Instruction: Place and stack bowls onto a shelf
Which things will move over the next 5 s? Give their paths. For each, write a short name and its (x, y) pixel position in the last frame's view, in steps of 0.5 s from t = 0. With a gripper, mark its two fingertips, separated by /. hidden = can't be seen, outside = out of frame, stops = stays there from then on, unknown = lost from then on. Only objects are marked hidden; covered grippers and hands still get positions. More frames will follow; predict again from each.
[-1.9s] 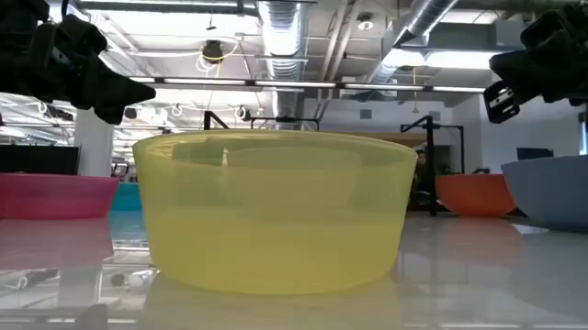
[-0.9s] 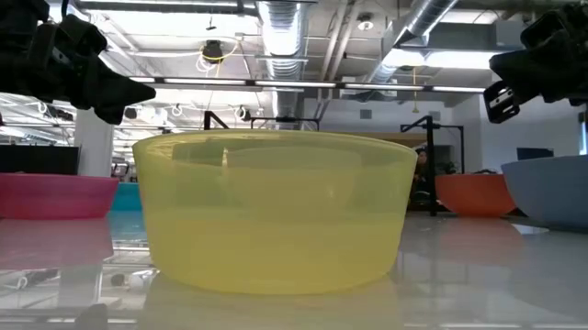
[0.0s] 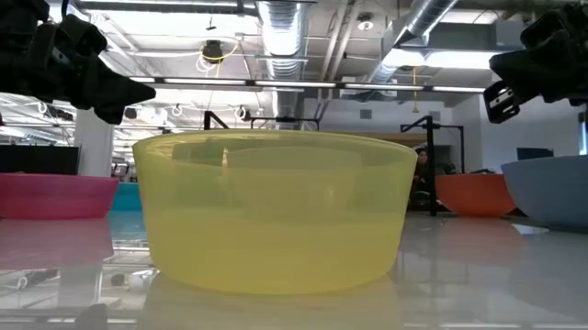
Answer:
orange bowl: (477, 194) (477, 194) (477, 194) (477, 194) (477, 194) (477, 194) (477, 194) (477, 194) (477, 194) (475, 194) (472, 171)
robot's left gripper: (154, 92)/(154, 92) (161, 82)/(161, 82) (153, 48)/(153, 48) (188, 48)/(188, 48) (211, 69)/(214, 65) (207, 87)/(215, 78) (205, 89)/(213, 82) (204, 93)/(212, 86) (197, 102)/(205, 95) (198, 101)/(206, 94) (213, 83)/(220, 75)
robot's right gripper: (493, 66)/(490, 69) (494, 66)/(490, 68) (479, 9)/(477, 12) (455, 61)/(455, 64) (463, 86)/(468, 90) (495, 130)/(517, 135) (511, 181)/(532, 180) (517, 193)/(528, 192) (515, 194)/(534, 193) (512, 193)/(526, 192) (512, 161)/(514, 161)

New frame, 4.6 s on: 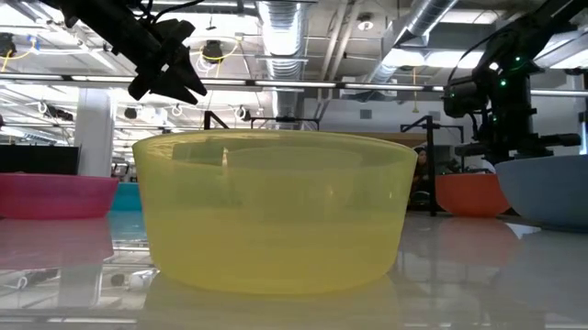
orange bowl: (475, 194) (471, 165) (431, 78) (396, 67) (361, 57) (324, 81) (283, 107) (256, 117) (259, 114) stops
blue-gray bowl: (566, 191) (566, 191) (566, 191) (566, 191) (566, 191) (566, 191) (566, 191) (566, 191) (566, 191) (526, 170) (487, 148)
robot's left gripper: (198, 101)/(206, 94) (220, 77)/(226, 69) (291, 57)/(299, 48) (330, 50)/(340, 45) (332, 50)/(335, 49) (309, 71)/(309, 71) (258, 108)/(258, 108) (237, 114)/(239, 113) (235, 86)/(245, 81) (240, 59)/(249, 55) (242, 70)/(251, 66)
robot's right gripper: (513, 193)/(525, 192) (505, 149)/(507, 149) (460, 65)/(461, 65) (403, 37)/(404, 37) (387, 36)/(389, 36) (372, 24)/(381, 27) (361, 28)/(373, 41) (374, 83)/(391, 94) (478, 119)/(498, 122) (555, 174)/(571, 172) (564, 203)/(570, 202)

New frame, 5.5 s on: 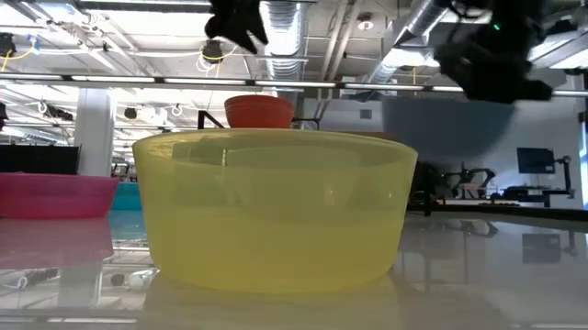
blue-gray bowl: (447, 127) (406, 100) (365, 73) (331, 58) (305, 62) (277, 71) (265, 91) (255, 108) stops
robot's left gripper: (260, 51)/(270, 43) (307, 31)/(315, 18) (325, 33)/(334, 19) (315, 43)/(320, 40) (306, 49)/(306, 49) (266, 76)/(266, 76) (249, 102)/(249, 102) (245, 102)/(252, 99) (248, 106)/(255, 102) (239, 60)/(245, 53) (274, 14)/(278, 2)
robot's right gripper: (469, 137)/(470, 137) (401, 74)/(401, 74) (382, 83)/(382, 83) (358, 55)/(360, 55) (354, 21)/(367, 30) (360, 27)/(376, 40) (371, 43)/(388, 57) (407, 52)/(428, 66) (460, 50)/(483, 69) (491, 82)/(506, 95) outside

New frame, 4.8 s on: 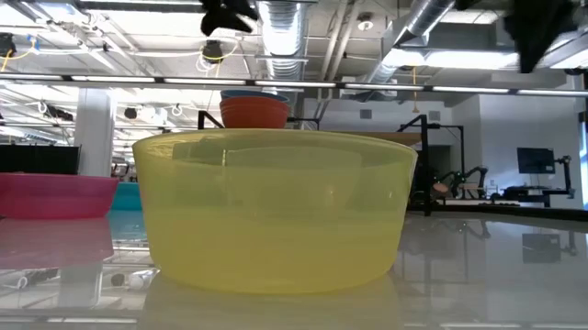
green bowl: hidden hidden hidden hidden (527, 74) (392, 67) (363, 64) (352, 55) stops
robot's left gripper: (254, 28)/(259, 18) (283, 18)/(289, 5) (280, 28)/(287, 13) (279, 25)/(287, 9) (301, 14)/outside (324, 30)/(333, 11) (322, 34)/(332, 20) (318, 37)/(324, 30) (317, 43)/(317, 43) (316, 47)/(316, 47) (320, 42)/(321, 41)
robot's right gripper: (529, 54)/(532, 74) outside outside outside (527, 107)/(528, 107) (407, 84)/(409, 84) (386, 81)/(388, 82) (365, 64)/(367, 65) (367, 54)/(370, 55) (363, 48)/(367, 51) (370, 55)/(371, 55)

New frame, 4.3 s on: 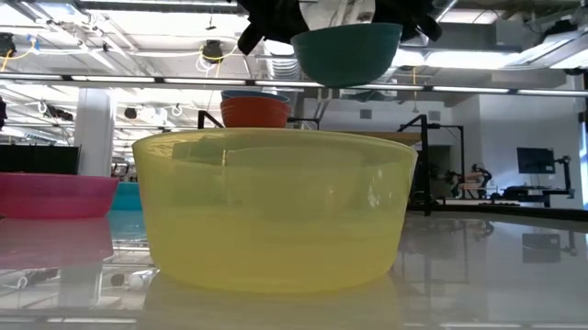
green bowl: (347, 54) (348, 54) (349, 54) (349, 54) (320, 48) (289, 47) (262, 65) (256, 85) (255, 99) stops
robot's left gripper: (316, 47)/(316, 47) (319, 44)/(319, 44) (322, 47)/(329, 37) (321, 56)/(323, 55) (315, 58)/(315, 57) (275, 48)/(275, 48) (245, 65)/(245, 65) (243, 93)/(243, 93) (240, 108)/(244, 107) (248, 76)/(254, 74) (233, 111)/(240, 110)
robot's right gripper: (363, 48)/(367, 51) (368, 53)/(368, 53) (369, 48)/(370, 48) (367, 41)/(368, 41) (354, 13)/(370, 25) outside/(375, 3) outside/(386, 17) (364, 4)/(386, 21) (364, 3)/(385, 20) (366, 12)/(387, 29) (355, 43)/(377, 65)

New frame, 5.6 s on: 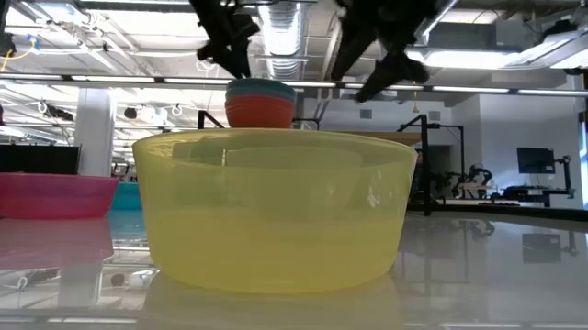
white bowl: (292, 183) (292, 183) (309, 127) (329, 98) (353, 110) (357, 113) (356, 114) (356, 115) (356, 115) (356, 115) (346, 71)
robot's left gripper: (242, 79)/(248, 77) (240, 44)/(247, 41) (236, 33)/(242, 32) (233, 32)/(239, 30) (235, 40)/(241, 39) (240, 53)/(246, 52) (242, 40)/(249, 37) (220, 4)/outside (220, 1)/outside (202, 14)/(208, 7) (225, 15)/(232, 9)
robot's right gripper: (334, 79)/(358, 101) (332, 177)/(360, 186) (346, 173)/(347, 173) (364, 88)/(365, 88) (385, 117)/(386, 118) (381, 113)/(389, 115) (380, 75)/(393, 82) (380, 32)/(390, 45) (382, 57)/(395, 64) (377, 115)/(389, 120) (371, 84)/(372, 85)

